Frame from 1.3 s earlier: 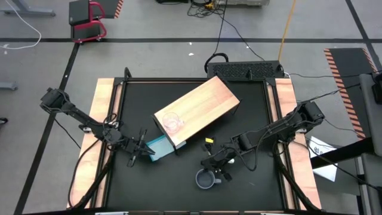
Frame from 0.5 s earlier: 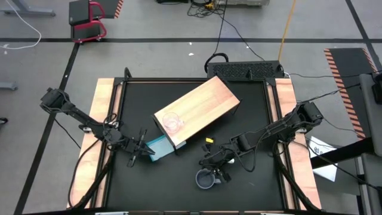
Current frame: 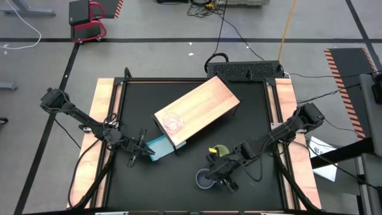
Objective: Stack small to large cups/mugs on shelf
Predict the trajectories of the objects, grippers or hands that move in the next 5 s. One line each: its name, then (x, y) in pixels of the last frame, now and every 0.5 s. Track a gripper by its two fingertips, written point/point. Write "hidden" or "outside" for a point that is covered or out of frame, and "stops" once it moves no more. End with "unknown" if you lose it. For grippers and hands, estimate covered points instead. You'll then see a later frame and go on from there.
gray mug: (206, 179) (206, 179) (206, 179) (206, 179) (206, 179) (206, 180) (211, 173) (219, 167) (229, 162) (231, 162) (232, 164)
right gripper: (205, 177)/(211, 184) (205, 179)/(209, 185) (204, 182)/(208, 186) (204, 185)/(207, 187) (206, 185)/(208, 187) (208, 185)/(209, 187) (214, 179)/(215, 181) (224, 172)/(225, 174) (235, 166)/(236, 168) (238, 166)/(239, 169) (239, 169)/(241, 171)

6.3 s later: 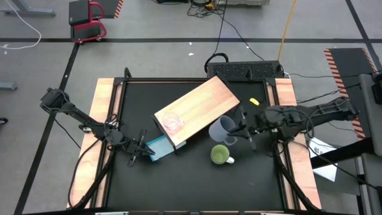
gray mug: (223, 130) (217, 119) (210, 108) (204, 104) (203, 106) (202, 108) stops
right gripper: (227, 133)/(228, 135) (219, 122)/(220, 124) (211, 111)/(212, 113) (203, 107)/(204, 109) (202, 110)/(203, 111) (201, 112)/(202, 114) (200, 113)/(201, 115) (199, 113)/(202, 117) (198, 112)/(201, 117) (203, 113)/(204, 118) (214, 116)/(214, 119)

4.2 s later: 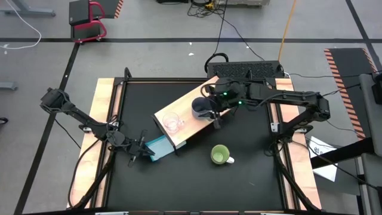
right gripper: (198, 112)/(201, 118) (206, 115)/(207, 118) (219, 118)/(220, 119) (232, 125)/(232, 127) (237, 135)/(237, 137) (241, 139)/(241, 141) (244, 143)/(245, 145) (247, 147)/(248, 149) (246, 151)/(248, 153) (246, 155)/(247, 157) (245, 156)/(246, 158)

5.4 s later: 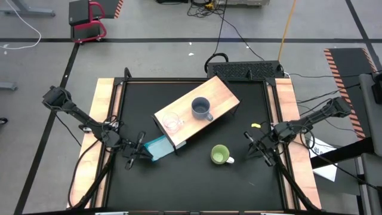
right gripper: (244, 157)/(245, 159) (241, 156)/(244, 160) (233, 152)/(237, 155) (225, 147)/(230, 149) (220, 146)/(226, 147) (220, 149)/(227, 150) (219, 149)/(226, 151) (219, 148)/(226, 151) (220, 147)/(227, 150) (222, 148)/(227, 148) (223, 147)/(225, 146)

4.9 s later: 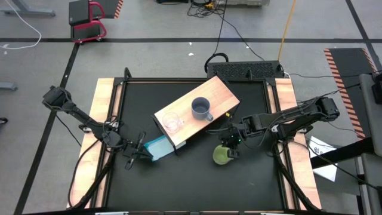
green mug with white handle: (223, 155) (221, 155) (223, 150) (227, 156) (231, 159) (232, 159) (228, 154) (228, 139) (227, 117) (224, 98) (222, 84)
right gripper: (223, 147)/(226, 146) (221, 146)/(224, 145) (223, 141)/(224, 140) (228, 145)/(229, 143) (233, 148)/(233, 147) (235, 149)/(235, 147) (232, 143)/(233, 142) (234, 128)/(235, 127) (234, 107)/(235, 106) (232, 89)/(233, 87) (229, 76)/(231, 75)

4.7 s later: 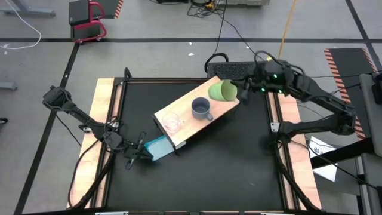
green mug with white handle: (223, 91) (222, 79) (222, 84) (222, 89) stops
right gripper: (230, 82)/(232, 81) (228, 72)/(230, 70) (227, 77)/(229, 76) (225, 82)/(228, 81) (226, 86)/(228, 84) (226, 86)/(228, 85) (225, 86)/(229, 85) (224, 86)/(230, 85) (230, 84)/(235, 85) (243, 86)/(245, 89) (247, 104)/(248, 106)

